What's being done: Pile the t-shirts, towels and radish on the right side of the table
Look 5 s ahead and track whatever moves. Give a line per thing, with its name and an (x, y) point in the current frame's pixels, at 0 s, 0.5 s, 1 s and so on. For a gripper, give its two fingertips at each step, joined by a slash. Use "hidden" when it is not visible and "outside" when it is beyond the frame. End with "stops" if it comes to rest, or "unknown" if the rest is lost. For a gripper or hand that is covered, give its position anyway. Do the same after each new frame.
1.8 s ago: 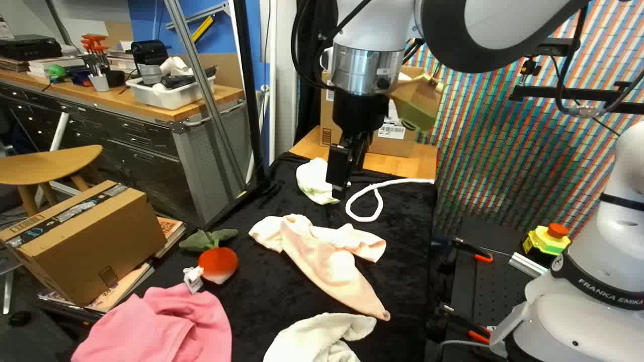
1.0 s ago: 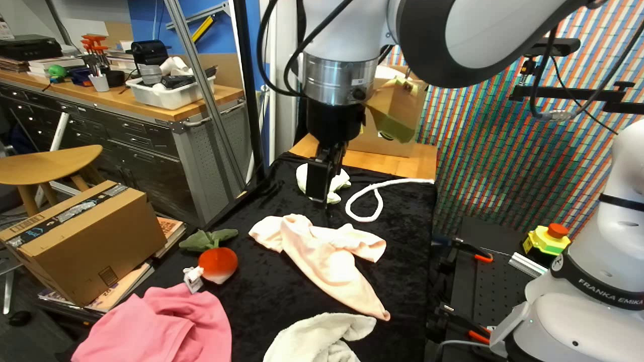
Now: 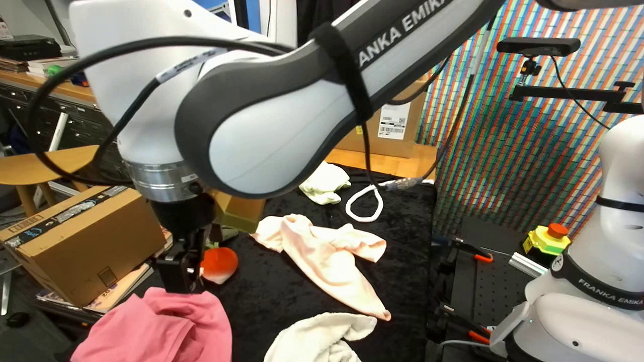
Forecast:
pink t-shirt: (161, 336) (161, 336) (161, 336) (161, 336) (161, 336) (161, 336) (161, 337) (159, 335) (152, 323) (176, 254) (244, 178)
gripper: (217, 239)/(197, 286) (181, 271)/(158, 321) (162, 300)/(135, 351) (173, 299)/(148, 343) (172, 306)/(147, 350) (159, 330)/outside (156, 342)/outside (148, 349)/(146, 352) (138, 288)/(136, 291) (180, 194)/(178, 196) (256, 111)/(254, 112)

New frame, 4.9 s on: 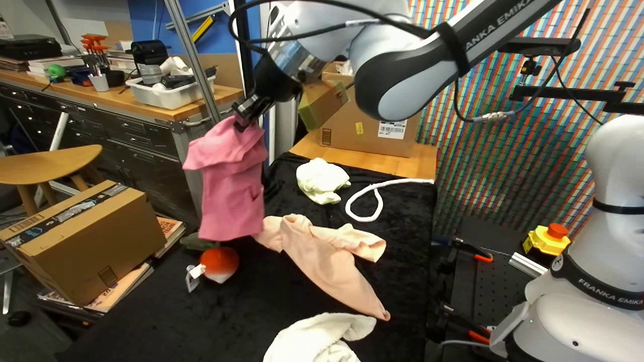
pink t-shirt: (231, 176) (278, 182) (325, 189) (357, 188) (370, 181) (378, 187) (375, 203) stops
gripper: (239, 126)/(238, 128) (297, 113)/(295, 114) (335, 138)/(333, 139) (359, 137)/(357, 137) (377, 127)/(375, 127) (383, 121)/(380, 121) (387, 121)/(367, 123) (368, 146)/(337, 159) (330, 191)/(306, 215) (313, 211)/(296, 235) (310, 223)/(297, 247)

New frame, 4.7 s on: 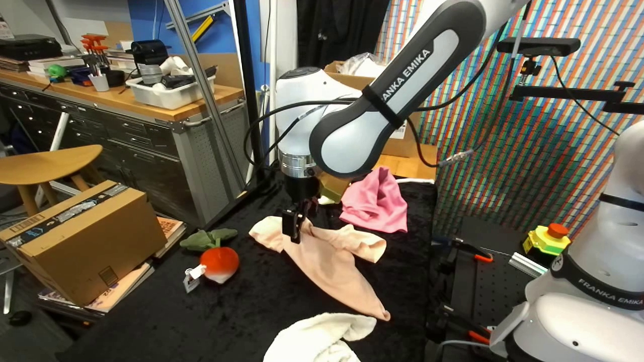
peach t-shirt: (325, 256) (325, 257) (325, 257) (324, 253) (316, 231) (329, 201) (350, 180) (359, 180) (358, 186) (355, 186) hidden
gripper: (311, 217)/(297, 241) (312, 226)/(300, 250) (312, 226)/(302, 245) (305, 234)/(302, 240) (300, 214)/(298, 217) (324, 166)/(322, 167) (348, 145)/(345, 146) (364, 138)/(361, 138) (375, 146)/(355, 144) (359, 161)/(326, 165) (338, 215)/(306, 236)

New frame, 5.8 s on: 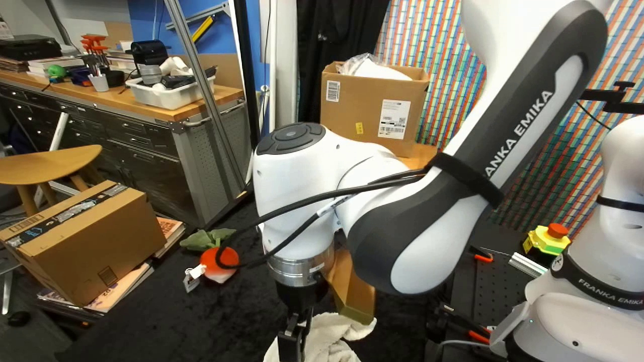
gripper: (312, 306)/(298, 356) (301, 335)/outside (305, 325)/outside (304, 330)/outside (303, 341)/outside (302, 350)/outside (299, 358)/outside (299, 330)/(299, 334) (291, 285)/(290, 287) (309, 288)/(307, 306) (313, 302)/(317, 342)

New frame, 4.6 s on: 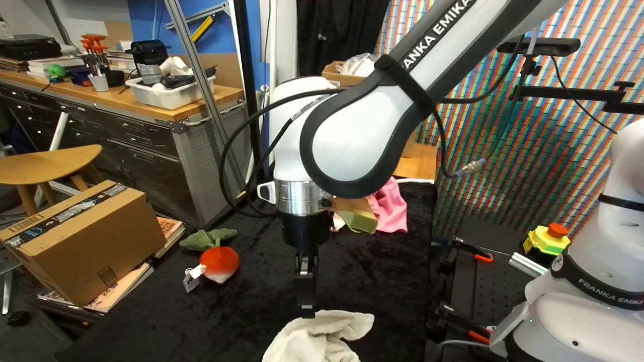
white towel: (315, 343) (315, 343) (315, 343) (315, 344) (312, 345) (301, 340) (295, 315) (306, 267) (317, 218) (324, 187) (323, 190)
gripper: (311, 291)/(309, 314) (312, 306)/(317, 346) (300, 316)/(309, 360) (298, 326)/outside (298, 339)/(300, 354) (291, 321)/(290, 325) (286, 261)/(284, 265) (306, 200)/(304, 202) (327, 163)/(325, 164) (335, 140)/(332, 140) (342, 134)/(339, 133)

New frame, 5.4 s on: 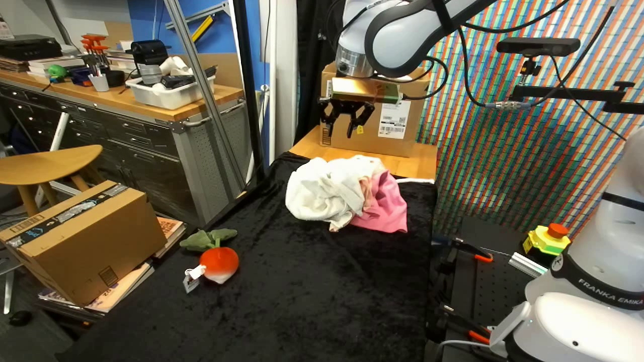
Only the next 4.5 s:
gripper: (347, 135)/(330, 134) (343, 144)/(312, 149) (320, 164)/(291, 182) (272, 183)/(249, 209) (241, 215)/(218, 245) (232, 234)/(209, 265) (229, 241)/(209, 271) (227, 241)/(208, 271) (222, 252)/(211, 268) (216, 259)/(213, 264)

